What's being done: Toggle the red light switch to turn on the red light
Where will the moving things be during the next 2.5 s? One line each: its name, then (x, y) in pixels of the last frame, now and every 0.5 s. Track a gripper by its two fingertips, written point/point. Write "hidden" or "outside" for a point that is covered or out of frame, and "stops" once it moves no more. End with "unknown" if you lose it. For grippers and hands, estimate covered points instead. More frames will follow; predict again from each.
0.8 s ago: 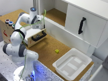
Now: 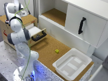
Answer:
gripper: (20, 15)/(14, 17) (14, 13)/(8, 15) (11, 14)/(7, 15) (9, 15)/(8, 15) (8, 16)/(8, 16) (8, 17)/(8, 17)

